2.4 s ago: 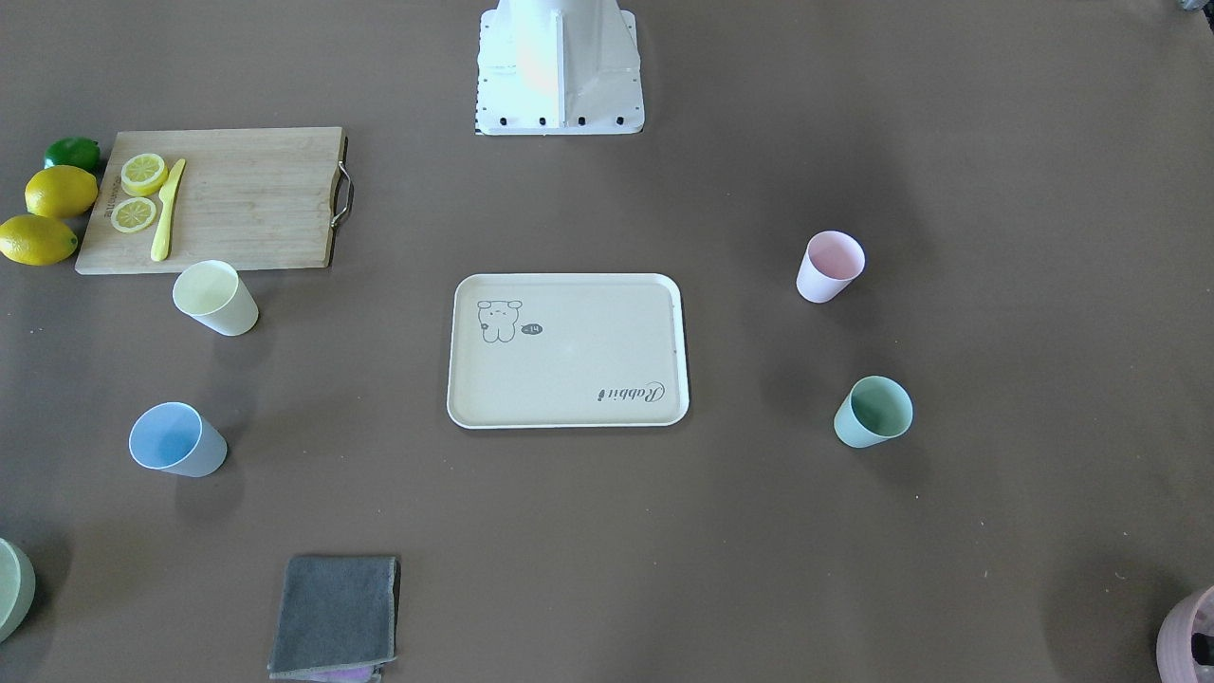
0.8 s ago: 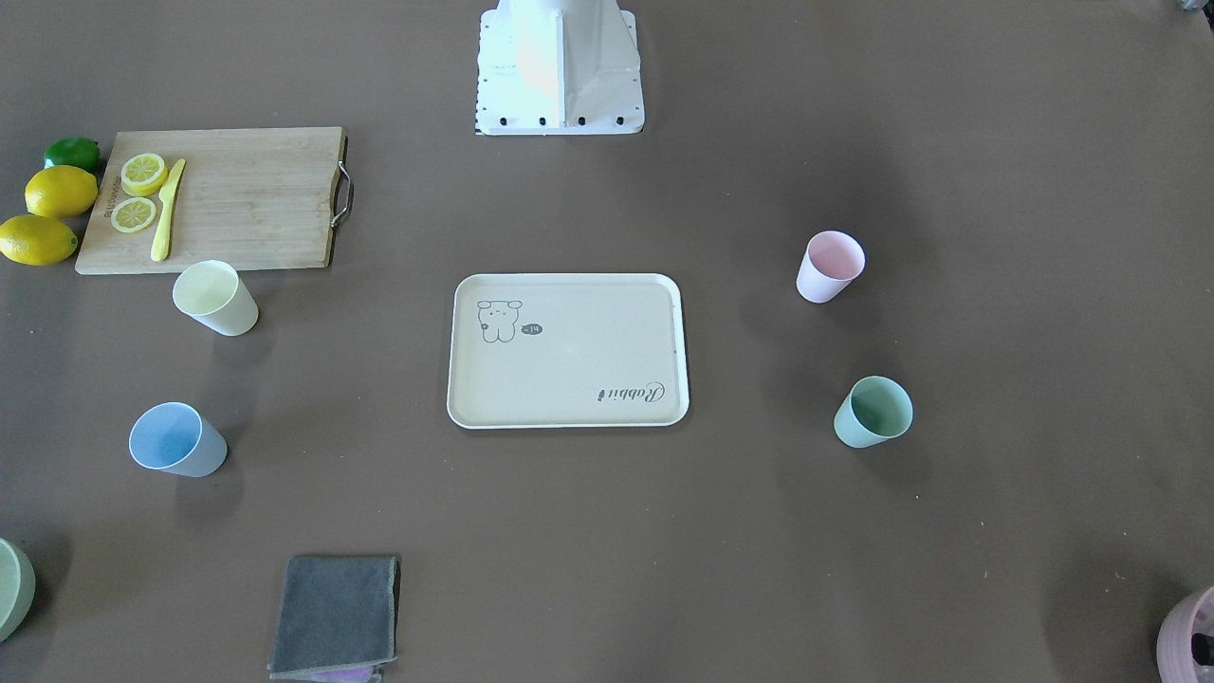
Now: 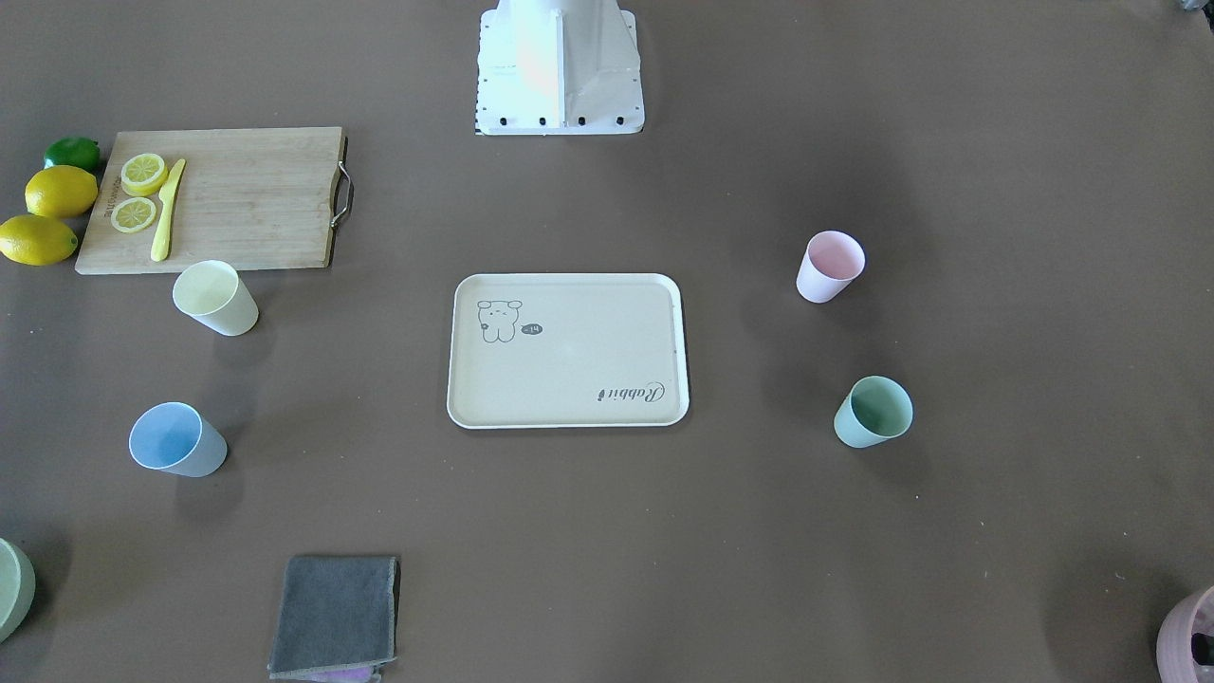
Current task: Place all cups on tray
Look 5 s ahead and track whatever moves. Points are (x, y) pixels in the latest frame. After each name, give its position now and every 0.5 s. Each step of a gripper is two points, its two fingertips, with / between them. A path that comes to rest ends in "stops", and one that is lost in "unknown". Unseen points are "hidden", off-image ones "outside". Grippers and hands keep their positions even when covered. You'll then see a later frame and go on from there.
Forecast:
cream cup: (216, 298) (216, 298) (216, 298) (216, 298) (216, 298) (228, 297) (244, 295) (279, 291) (388, 277) (437, 282) (482, 287)
pink cup: (829, 266) (829, 266) (829, 266) (829, 266) (829, 266) (829, 266) (829, 266) (823, 266) (790, 269) (720, 287) (656, 304)
robot's left gripper: outside outside/(1156, 253) (1058, 252)/(990, 251) (987, 252)/(921, 252) (974, 253)/(909, 252) (937, 251)/(876, 252) (892, 255)/(841, 257) (860, 262)/(846, 263) (816, 266)/(815, 266) (734, 280)/(732, 280) (679, 298)/(678, 298)
robot's right gripper: outside outside (26, 272)/outside (131, 274)/(60, 287) (184, 284)/(126, 292) (196, 285)/(157, 291) (191, 290)/(189, 290) (236, 291)/(234, 292) (353, 273)/(351, 273) (430, 263)/(428, 263) (453, 280)/(451, 280)

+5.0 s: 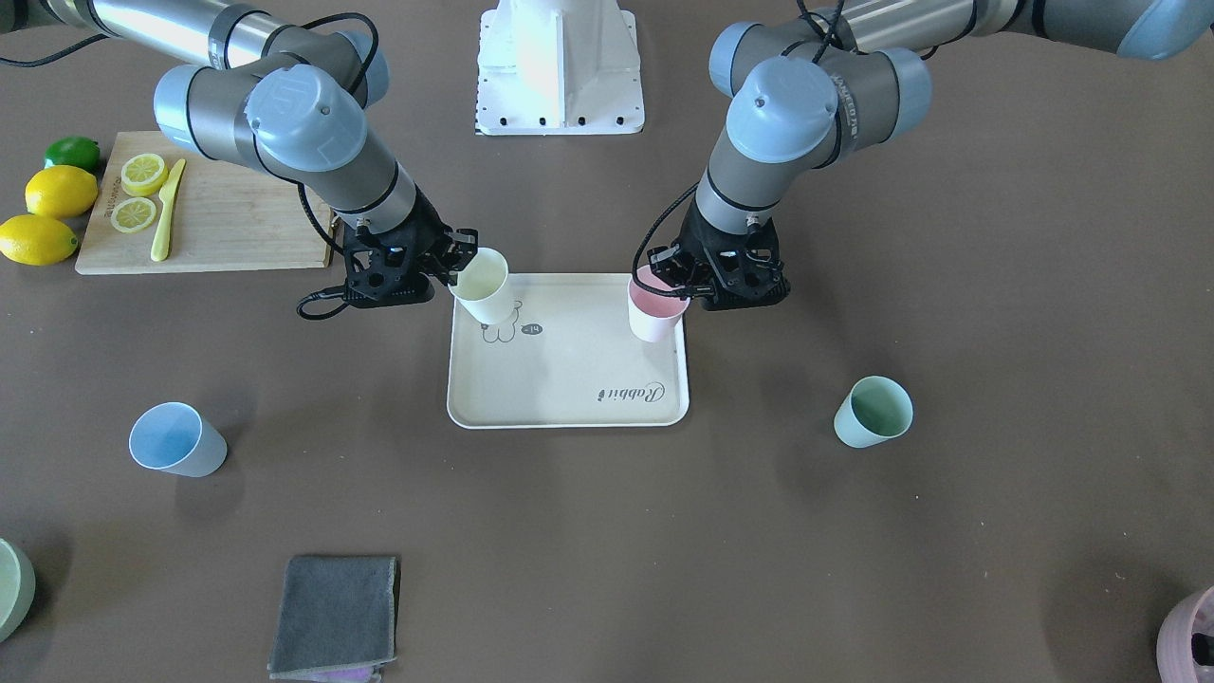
blue cup: (176, 440) (176, 440) (176, 440) (176, 441) (176, 442) (176, 446) (176, 450) (185, 446) (201, 439) (285, 416) (370, 394)
robot's left gripper: (682, 298)/(680, 298) (668, 296)/(666, 296) (702, 289)/(645, 293) (807, 331)/(734, 334) (866, 356)/(791, 359) (872, 358)/(797, 362) (871, 358)/(796, 362) (883, 361)/(807, 364) (955, 376)/(879, 376) (958, 405)/(887, 406) (929, 420)/(877, 422)
robot's right gripper: (452, 279)/(450, 279) (458, 288)/(423, 290) (326, 321)/(252, 327) (198, 376)/(118, 384) (177, 408)/(98, 415) (168, 436)/(87, 442) (165, 452)/(86, 456) (186, 443)/(129, 447) (185, 446)/(182, 446) (283, 430)/(280, 431) (366, 398)/(364, 398)

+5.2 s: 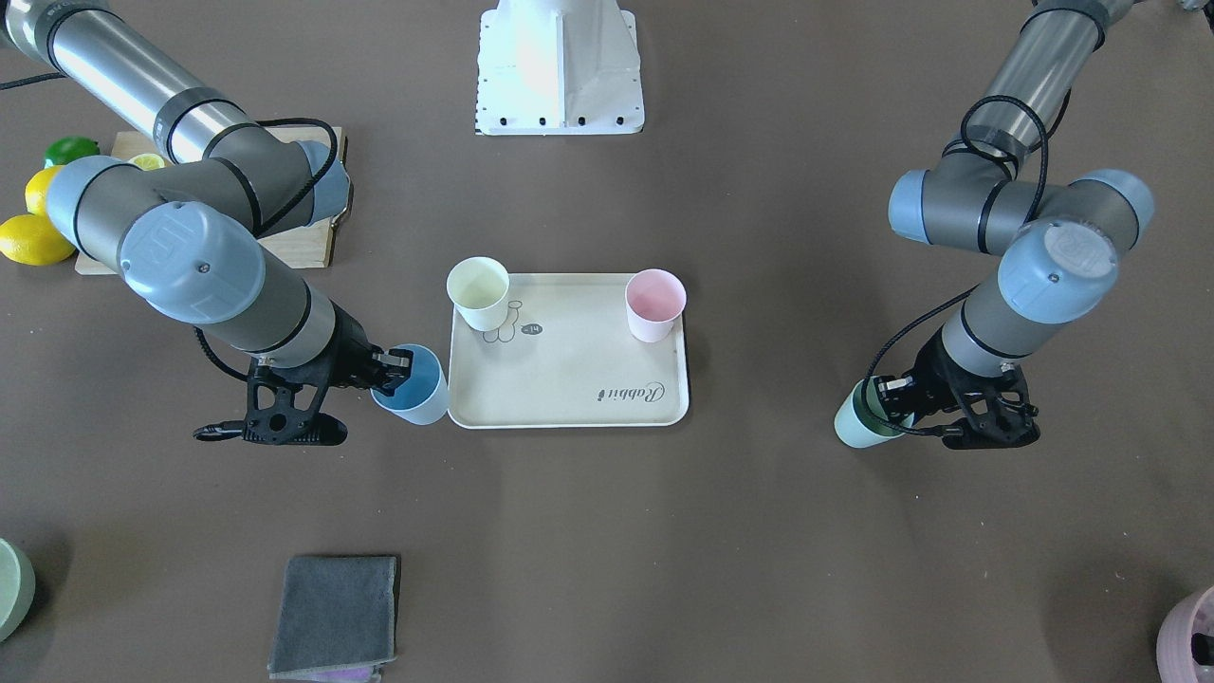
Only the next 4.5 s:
blue cup: (410, 383) (437, 372) (453, 365) (469, 359) stops
green cup: (873, 412) (854, 408) (774, 385) (685, 360) (668, 357) (659, 358) stops
robot's left gripper: (905, 425)/(882, 426) (864, 419)/(862, 419) (772, 391)/(770, 391) (694, 364)/(692, 365) (677, 362)/(671, 362) (705, 364)/(658, 369) (852, 362)/(780, 364) (1099, 350)/(1016, 341) (1205, 315)/(1123, 302) (1208, 302)/(1129, 290)
robot's right gripper: (391, 389)/(388, 389) (424, 372)/(421, 372) (447, 360)/(444, 360) (461, 361)/(416, 361) (390, 365)/(317, 369) (317, 378)/(242, 382) (163, 392)/(82, 403) (41, 389)/outside outside outside

